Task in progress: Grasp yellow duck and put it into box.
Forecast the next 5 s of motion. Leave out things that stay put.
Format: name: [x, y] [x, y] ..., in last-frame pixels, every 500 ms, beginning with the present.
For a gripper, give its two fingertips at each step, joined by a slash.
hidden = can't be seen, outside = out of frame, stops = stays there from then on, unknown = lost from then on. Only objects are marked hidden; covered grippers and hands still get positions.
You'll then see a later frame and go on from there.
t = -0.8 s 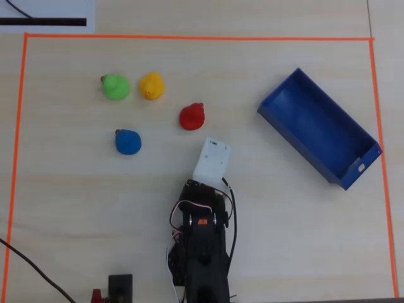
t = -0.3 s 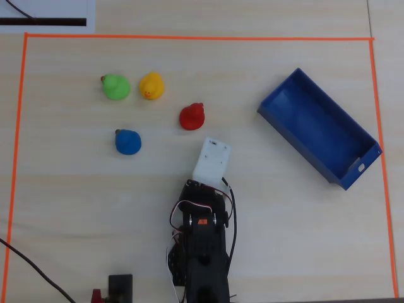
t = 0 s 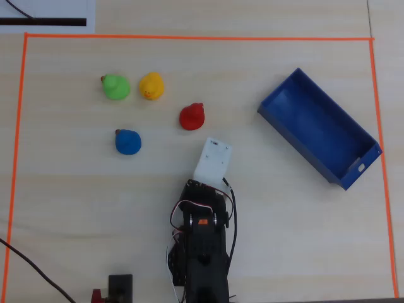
yellow rubber duck: [151, 86] [151, 86] [151, 86] [151, 86] [151, 86] [151, 86] hidden hidden [246, 63] [299, 92] hidden
gripper: [201, 186]/[201, 186] [201, 158]/[190, 154] [190, 123]/[166, 111] [169, 106]/[146, 94] [156, 99]/[133, 87] [161, 90]/[139, 79] [166, 90]/[164, 88] [175, 77]/[172, 76] [235, 64]/[233, 62] [322, 97]/[321, 95] [315, 109]/[303, 97]

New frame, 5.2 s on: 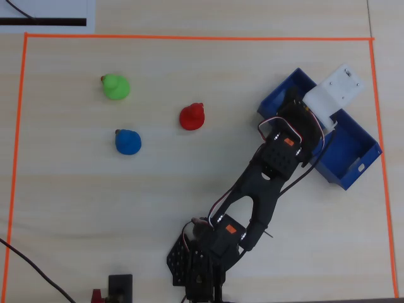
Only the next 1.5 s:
yellow rubber duck: hidden [306, 128] [302, 124] [299, 119]
gripper: [313, 105]/[299, 89] [228, 150]/[228, 150] [208, 182]/[208, 182] [206, 187]/[205, 186]

